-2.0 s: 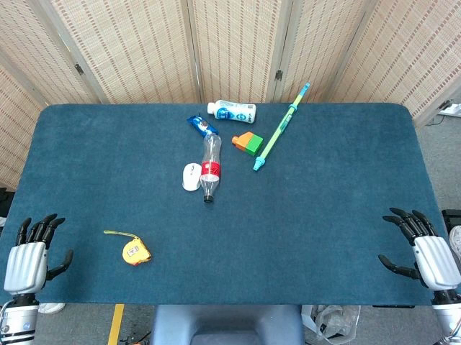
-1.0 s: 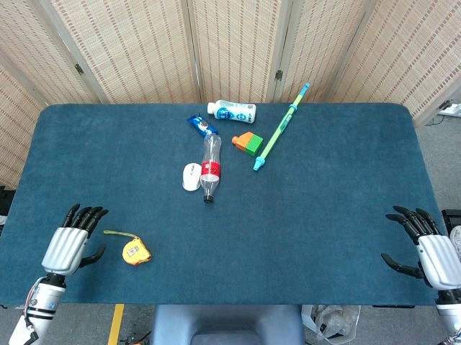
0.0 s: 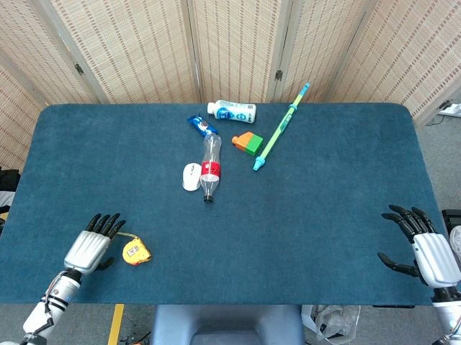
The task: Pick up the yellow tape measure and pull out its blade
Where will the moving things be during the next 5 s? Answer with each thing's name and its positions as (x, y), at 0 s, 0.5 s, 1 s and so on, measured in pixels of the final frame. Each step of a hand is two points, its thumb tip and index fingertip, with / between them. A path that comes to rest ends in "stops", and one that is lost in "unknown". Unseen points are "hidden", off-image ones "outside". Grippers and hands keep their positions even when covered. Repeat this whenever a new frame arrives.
yellow tape measure: (135, 252) (138, 252) (152, 241) (152, 242) (153, 238) (151, 229) (151, 229) (153, 230) (154, 230) (154, 229) (155, 224)
left robot hand: (113, 258)/(125, 221) (127, 260)/(140, 225) (149, 254)/(162, 218) (143, 259)/(154, 221) (151, 250)/(159, 213) (144, 239)/(151, 204) (141, 238)/(150, 209) (145, 239)/(155, 213) (147, 241)/(155, 215) (149, 239)/(157, 216) (150, 236)/(158, 212)

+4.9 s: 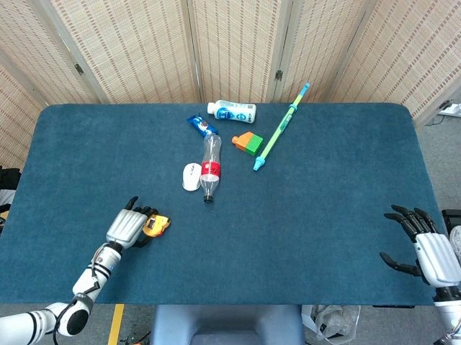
yellow tape measure: (156, 226) (156, 218) (164, 211) (179, 210) (195, 211) (199, 210) (198, 209) (194, 209) (194, 209) (193, 210) (186, 208)
left robot hand: (151, 237)/(158, 213) (151, 230)/(158, 205) (159, 224)/(167, 197) (174, 224)/(182, 195) (190, 225)/(198, 196) (194, 224)/(202, 195) (194, 223)/(202, 194) (190, 222)/(198, 194) (190, 222)/(197, 194) (189, 223)/(196, 195) (182, 221)/(190, 194)
right robot hand: (381, 253)/(384, 215) (349, 248)/(345, 210) (297, 237)/(286, 205) (254, 227)/(243, 201) (227, 217)/(219, 195) (221, 216)/(214, 196) (218, 216)/(212, 199) (218, 217)/(215, 204) (217, 216)/(217, 206) (217, 212)/(219, 206) (223, 207)/(224, 205)

